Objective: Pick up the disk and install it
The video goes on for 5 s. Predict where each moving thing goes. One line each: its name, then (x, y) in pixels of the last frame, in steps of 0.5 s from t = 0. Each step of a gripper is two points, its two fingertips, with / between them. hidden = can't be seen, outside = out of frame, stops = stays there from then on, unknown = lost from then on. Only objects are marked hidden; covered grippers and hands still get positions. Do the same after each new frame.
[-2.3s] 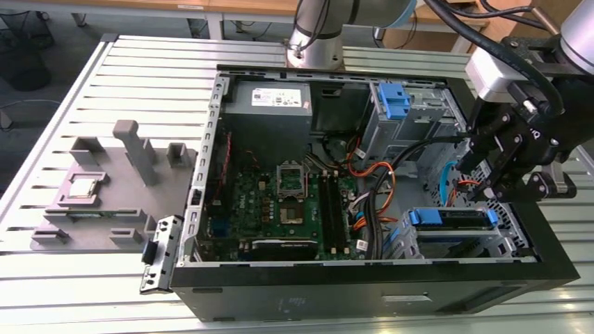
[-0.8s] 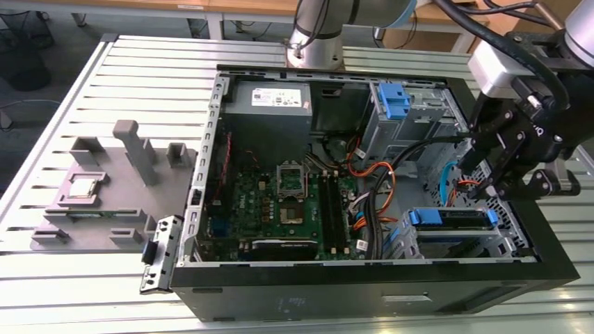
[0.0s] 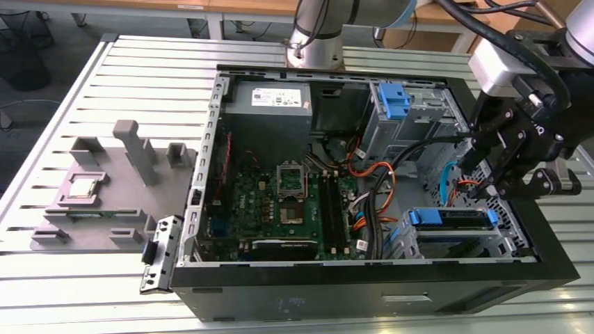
gripper: (465, 166)/(476, 194) (464, 164)/(475, 192) (463, 163)/(474, 190) (462, 161)/(473, 188) (461, 159)/(472, 186) (462, 158)/(472, 185) stops

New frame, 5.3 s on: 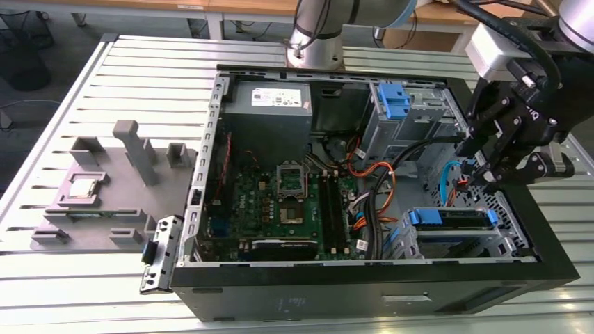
gripper: (463, 156)/(474, 182) (461, 157)/(472, 184) (459, 159)/(470, 186) (459, 160)/(469, 186) (460, 160)/(470, 186) (461, 160)/(472, 186) (462, 160)/(472, 186) (462, 160)/(472, 186) (462, 163)/(470, 183) (463, 166)/(469, 181) (464, 168)/(468, 179)

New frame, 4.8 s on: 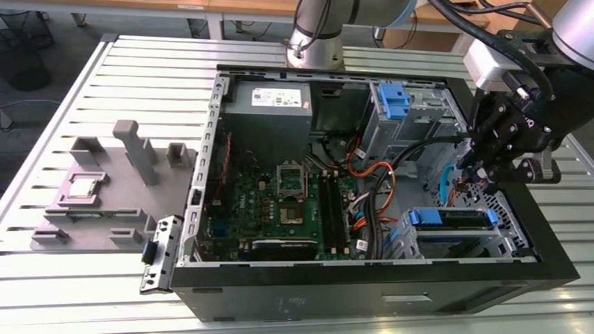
gripper: (464, 168)/(468, 179) (465, 170)/(467, 176) (466, 173)/(466, 174) (466, 173)/(466, 174) (464, 171)/(467, 177) (462, 173)/(464, 180) (462, 176)/(465, 182) (462, 178)/(465, 184) (463, 182)/(465, 188) (463, 186)/(465, 192) (463, 191)/(466, 197)

